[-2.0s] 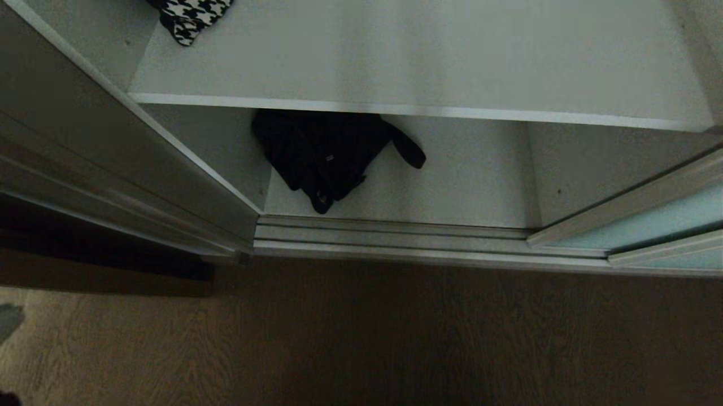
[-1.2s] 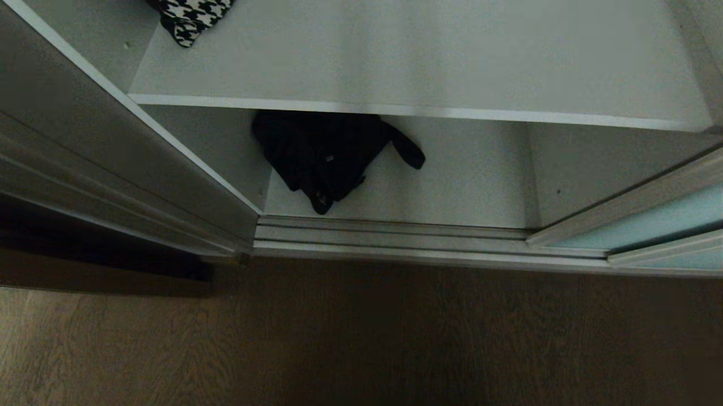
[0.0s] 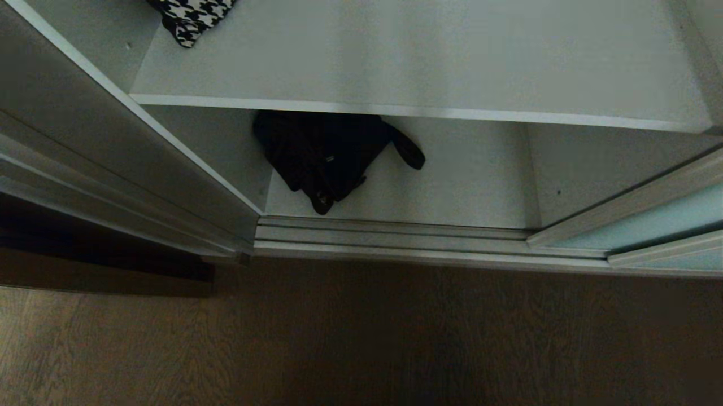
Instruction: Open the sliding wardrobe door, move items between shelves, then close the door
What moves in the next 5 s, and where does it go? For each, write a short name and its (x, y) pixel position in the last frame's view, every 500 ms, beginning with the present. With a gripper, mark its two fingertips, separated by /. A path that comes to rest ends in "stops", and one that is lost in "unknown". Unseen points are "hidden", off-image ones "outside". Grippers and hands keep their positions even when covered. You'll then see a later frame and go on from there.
frosted glass sliding door: (685, 255) (685, 255) (685, 255) (683, 256) (678, 263) (675, 270) (673, 275) stops

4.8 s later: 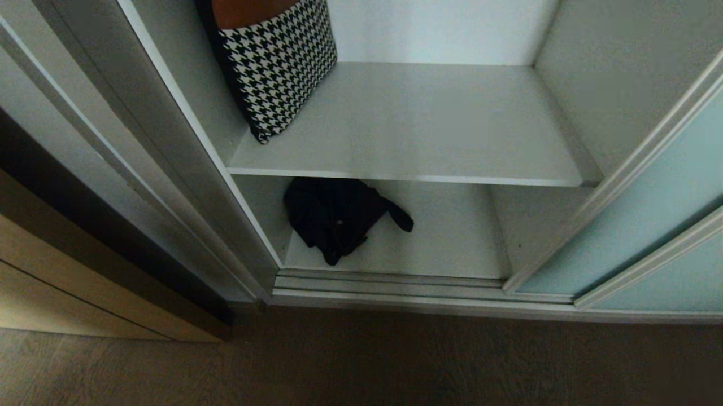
robot's right gripper: outside outside/(646, 321) outside stops

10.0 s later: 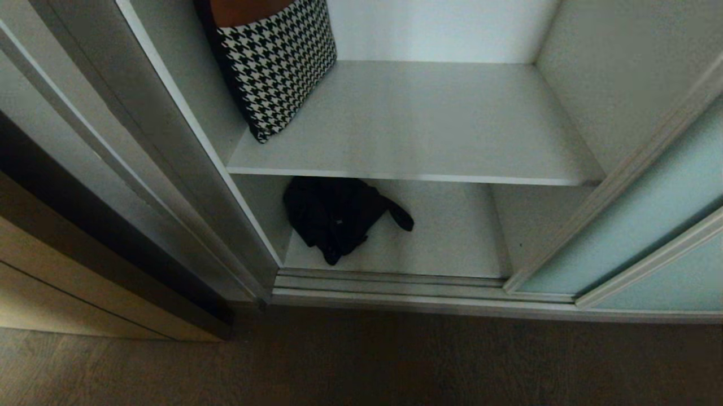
frosted glass sliding door: (672, 277) (672, 277) (672, 277) (674, 276) (671, 272) (660, 252) (635, 197) (538, 164) (430, 134) (455, 136) (470, 138)
robot's right gripper: outside outside outside outside outside outside outside outside outside (720, 112)/(720, 113) (699, 119)/(700, 120)

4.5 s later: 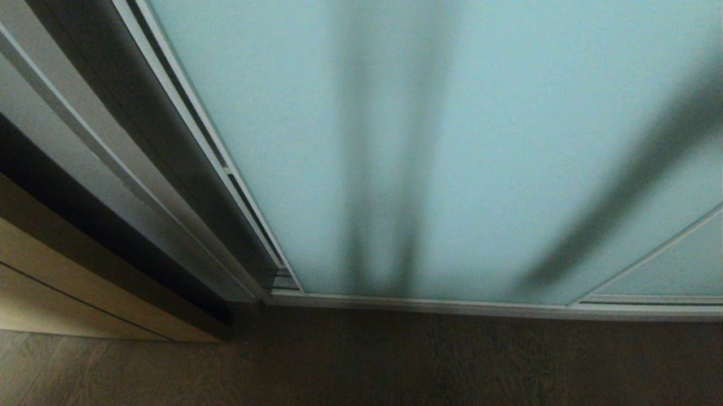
frosted glass sliding door: (454, 135) (471, 139) (454, 135) (430, 132) (419, 130) stops
robot's right gripper: (722, 112)/(722, 113) (700, 119)/(700, 120) (687, 116)/(688, 117) (686, 122)/(686, 123) outside outside outside outside outside outside outside

